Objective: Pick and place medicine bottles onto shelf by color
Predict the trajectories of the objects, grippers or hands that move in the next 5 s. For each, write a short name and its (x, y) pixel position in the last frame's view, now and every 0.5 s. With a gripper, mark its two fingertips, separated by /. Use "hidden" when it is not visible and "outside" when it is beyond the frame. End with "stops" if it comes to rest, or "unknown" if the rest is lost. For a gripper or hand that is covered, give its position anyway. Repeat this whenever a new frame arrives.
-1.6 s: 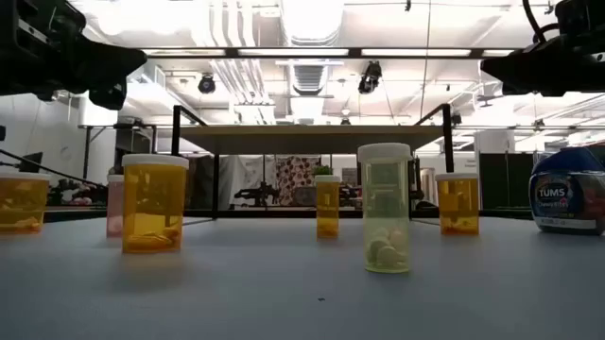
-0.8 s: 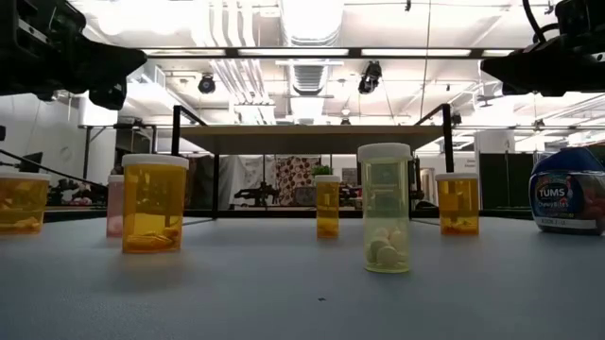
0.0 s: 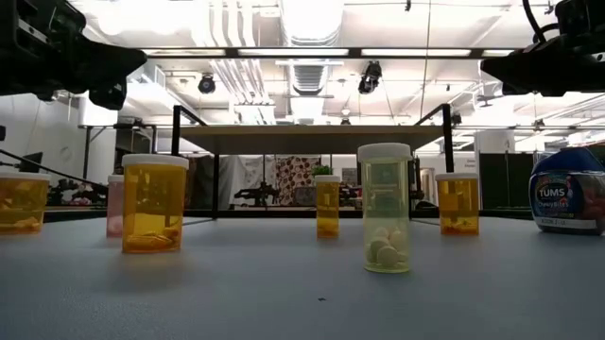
robot's left gripper: (147, 71)/(147, 71) (147, 71)/(147, 71) (147, 71)/(147, 71) (147, 59)/(147, 59) (142, 22)/(142, 22) outside outside outside outside (265, 62)/(265, 62) (230, 53)/(230, 53)
robot's right gripper: (478, 90)/(478, 90) (478, 90)/(478, 90) (478, 90)/(478, 90) (480, 81)/(480, 81) (479, 66)/(479, 66) (478, 62)/(478, 62) outside outside outside stops

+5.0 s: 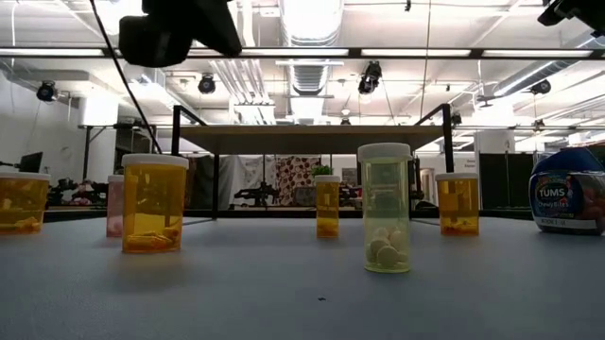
wide amber pill bottle: (154, 203) (154, 203) (154, 203) (154, 203) (154, 203) (169, 181) (206, 125) (242, 69) (255, 83) (241, 98) (231, 109)
robot's left gripper: (230, 53)/(230, 53) (206, 74)/(210, 57) (194, 105)/(172, 71) (181, 151)/(153, 132) (169, 167)/(141, 158) (165, 175)/(145, 171) (213, 103)/(200, 80) (261, 21)/outside (248, 79)/(254, 73) (231, 93)/(240, 87) (221, 104)/(231, 100)

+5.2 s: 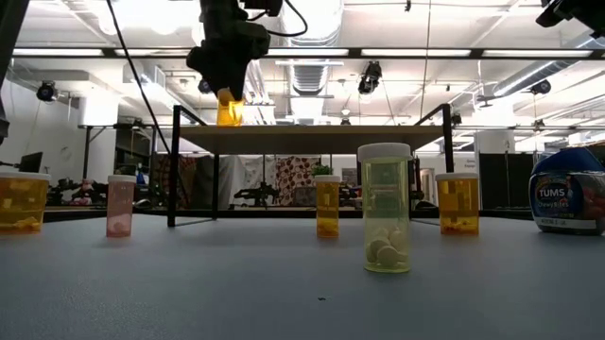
wide amber pill bottle: (230, 110) (230, 111) (230, 111) (230, 111) (230, 111) (229, 112) (228, 113) (227, 113) (227, 113) (227, 118) (228, 123)
robot's left gripper: (221, 104)/(231, 99) (217, 94)/(230, 87) (236, 77)/(241, 72) (249, 73)/(250, 73) (245, 77)/(245, 77) (238, 80)/(238, 80) (232, 92)/(232, 92) (228, 84)/(228, 84) (221, 101)/(221, 101) (220, 102)/(220, 102) (217, 118)/(217, 118)

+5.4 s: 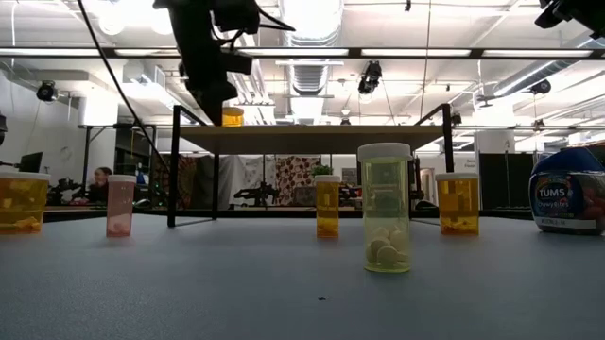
robot's left gripper: (216, 122)/(216, 123) (240, 117)/(240, 118) (243, 112)/(243, 112) (291, 18)/(291, 18) outside outside outside outside outside outside outside
robot's right gripper: outside outside outside outside outside (406, 12)/(406, 13) (375, 11)/(375, 11) (351, 32)/(350, 32) (334, 102)/(333, 102) (330, 144)/(324, 143) (333, 192)/(326, 185)

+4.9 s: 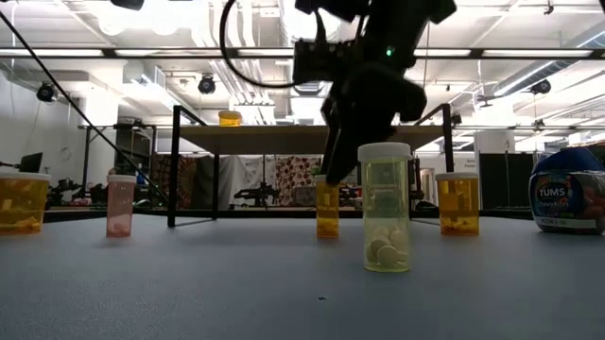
slim amber pill bottle: (327, 206) (327, 206) (324, 191) (320, 166) (306, 78) (298, 69) (301, 86) (302, 97) (297, 100) (289, 110) (285, 121)
robot's right gripper: (332, 186)/(326, 180) (331, 192)/(326, 186) (333, 201)/(330, 198) (326, 167)/(322, 168) (311, 62)/(308, 70) (296, 60)/(297, 65) (304, 91)/(307, 94) (303, 93)/(306, 97) (299, 95)/(302, 98) (285, 109)/(289, 112) (285, 115)/(289, 118)

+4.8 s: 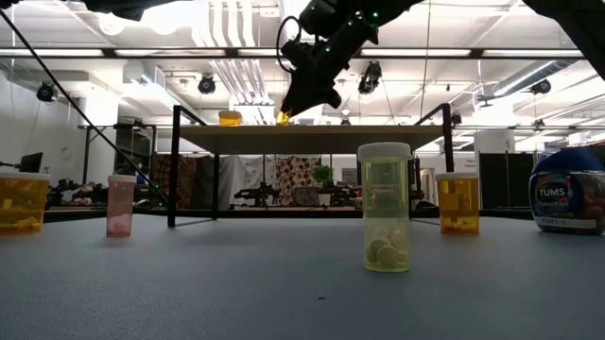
slim amber pill bottle: (284, 119) (288, 124) (288, 125) (288, 125) (288, 125) (286, 125) (285, 125) (285, 125) (285, 125) (286, 127) (290, 132)
robot's right gripper: (283, 111)/(287, 114) (287, 120)/(292, 124) (284, 108)/(292, 114) (305, 114)/(308, 116) (289, 105)/(289, 105) (287, 110)/(287, 110) (282, 84)/(282, 84) (269, 87)/(270, 87) (268, 112)/(268, 112) (272, 133)/(272, 133) (277, 137)/(277, 137)

